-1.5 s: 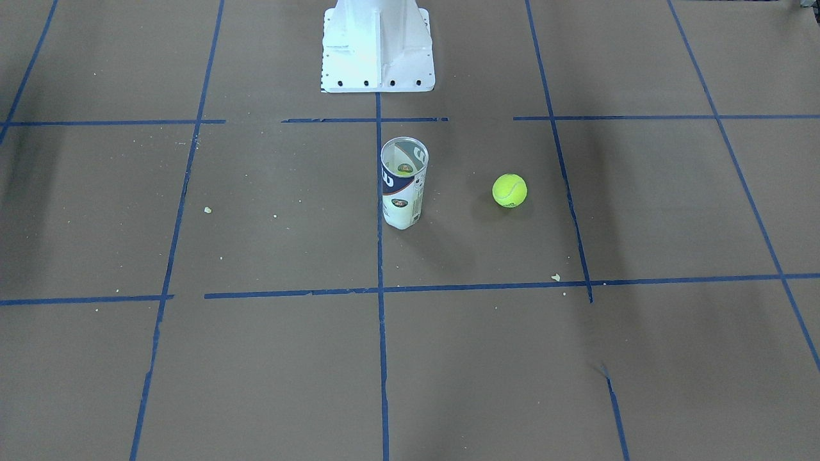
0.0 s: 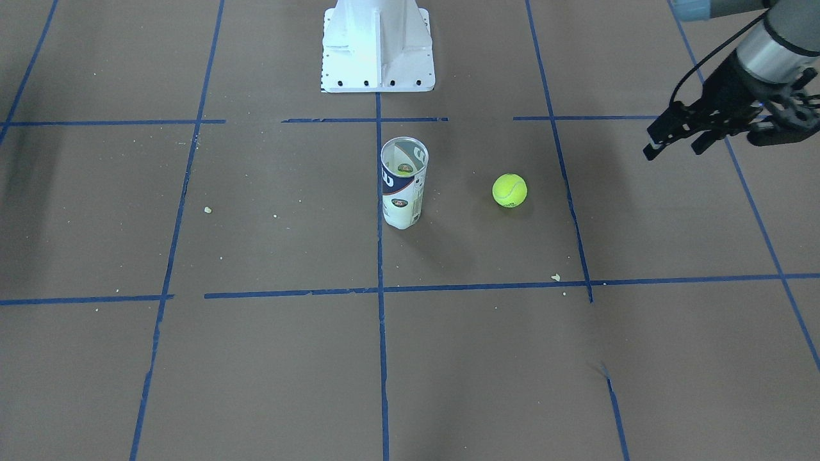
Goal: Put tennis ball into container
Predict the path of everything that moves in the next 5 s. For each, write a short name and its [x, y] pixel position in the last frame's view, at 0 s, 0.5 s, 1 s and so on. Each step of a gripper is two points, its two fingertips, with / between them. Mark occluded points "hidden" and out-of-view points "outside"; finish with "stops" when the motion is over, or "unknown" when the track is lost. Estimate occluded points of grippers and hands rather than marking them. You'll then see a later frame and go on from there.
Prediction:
yellow-green tennis ball: [510, 191] [510, 191] [510, 191] [510, 191] [509, 191] [508, 191] [506, 174] [504, 134] [494, 101] [454, 100] [435, 118]
robot's left gripper: [699, 151]/[654, 156] [604, 176]/[559, 182] [557, 191]/[513, 196] [543, 197]/[501, 201] [537, 194]/[496, 198] [533, 193]/[493, 196] [523, 188]/[494, 189] [539, 153]/[507, 156] [514, 99]/[477, 102] [456, 117]/[419, 121] [435, 142]/[400, 145]

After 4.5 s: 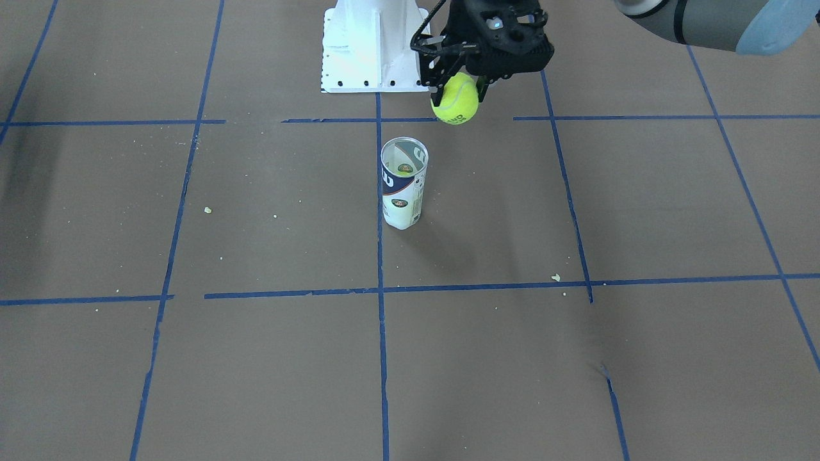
yellow-green tennis ball: [455, 99] [436, 117] [418, 135] [407, 151] [404, 164] stops
robot's left gripper: [459, 114]/[421, 118] [436, 141]/[400, 145] [429, 145]/[394, 148] [433, 145]/[391, 147] [447, 135]/[393, 136] [488, 135]/[434, 133] [627, 181]/[569, 177] outside/[784, 201] outside outside outside

